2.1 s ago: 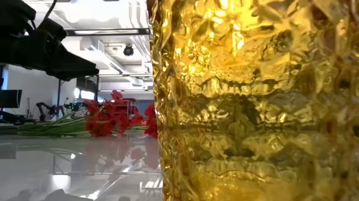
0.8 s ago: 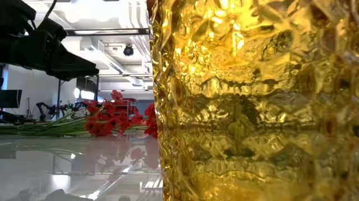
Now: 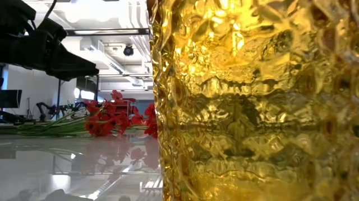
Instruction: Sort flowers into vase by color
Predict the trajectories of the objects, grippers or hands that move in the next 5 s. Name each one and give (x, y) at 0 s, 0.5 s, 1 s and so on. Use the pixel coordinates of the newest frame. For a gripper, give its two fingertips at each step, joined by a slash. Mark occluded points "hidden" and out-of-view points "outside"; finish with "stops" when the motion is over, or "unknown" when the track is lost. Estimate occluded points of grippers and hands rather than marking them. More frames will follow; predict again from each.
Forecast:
robot's left gripper: (99, 72)/(95, 68) (99, 72)/(95, 68) (99, 72)/(95, 68) (99, 72)/(95, 68) (99, 72)/(95, 68) (98, 72)/(96, 65) (98, 73)/(96, 64) (98, 73)/(96, 63) (101, 57)/(98, 45) (121, 32)/(118, 15) (151, 6)/outside
robot's right gripper: (279, 67)/(279, 67) (277, 81)/(276, 82) (241, 81)/(241, 81) (200, 92)/(205, 96) (184, 118)/(192, 120) (185, 138)/(195, 138) (191, 140)/(191, 140) (168, 72)/(168, 72) outside outside outside

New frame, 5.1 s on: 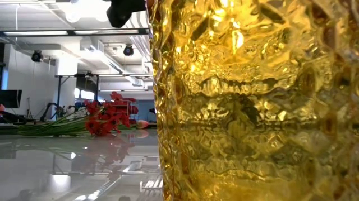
yellow textured glass vase: (258, 99) (258, 99) (267, 99) stops
red poppy bunch: (84, 120) (84, 120) (84, 120) (84, 120) (84, 120) (85, 120) (101, 100) (139, 48) hidden hidden hidden
pinkish-red flower bunch: hidden hidden (300, 25) (298, 54) (297, 75) stops
robot's left gripper: (155, 6)/outside (158, 18)/outside (117, 37)/(114, 19) (58, 74)/(52, 70) (54, 94)/(48, 94) (56, 122)/(52, 125) (65, 132)/(64, 133) (127, 65)/(127, 65) outside outside outside

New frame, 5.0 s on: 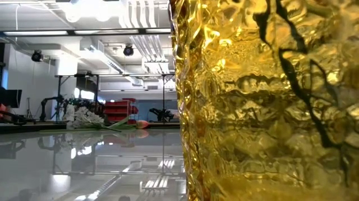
yellow textured glass vase: (269, 99) (269, 99) (269, 99) (269, 99) (269, 99) (260, 99) (219, 100) (197, 102) (194, 103) stops
red poppy bunch: hidden (309, 61) (309, 66) (309, 70) (309, 70) (294, 66) (221, 47) (187, 42) (184, 45) stops
pinkish-red flower bunch: (297, 75) (297, 75) (297, 75) (297, 75) (297, 75) (286, 72) (228, 52) (200, 48) (199, 45) (202, 40) (202, 40)
robot's left gripper: outside outside outside outside outside outside outside outside outside outside (96, 5)/outside
robot's right gripper: outside outside outside outside outside outside outside outside outside outside (227, 6)/(237, 12)

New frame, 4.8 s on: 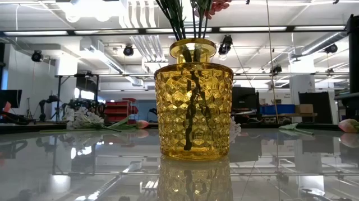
single flower with green leafy stem: (293, 128) (293, 128) (293, 128) (293, 128) (284, 124) (260, 96) (234, 43) (243, 17) (275, 11) hidden hidden
robot's left gripper: outside (106, 36)/(103, 26) (115, 71)/(115, 66) (134, 70)/(137, 66) (151, 45)/(154, 41) (139, 41)/(141, 36) (141, 19)/(139, 9) outside outside outside outside
robot's right gripper: outside (244, 52)/(254, 53) (277, 102)/(291, 99) (284, 128)/(296, 129) (289, 131)/(290, 131) (248, 104)/(248, 104) (212, 23)/(212, 23) (230, 11)/(230, 11) outside outside outside

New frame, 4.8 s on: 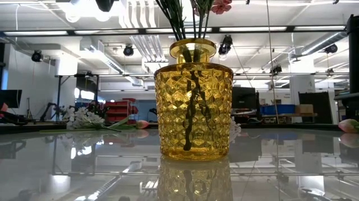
yellow textured glass vase: (194, 103) (194, 103) (194, 103) (194, 103) (202, 103) (208, 103) stops
red poppy bunch: (184, 45) (184, 45) (184, 45) (184, 45) (191, 45) (196, 45) stops
pinkish-red flower bunch: (202, 40) (202, 40) (202, 40) (203, 40) (208, 41) (211, 41) stops
single flower with green leafy stem: hidden hidden (187, 25) (187, 32) (190, 36) (194, 37) (196, 38) stops
robot's left gripper: outside outside outside outside (85, 18)/(82, 5) outside outside outside outside outside outside

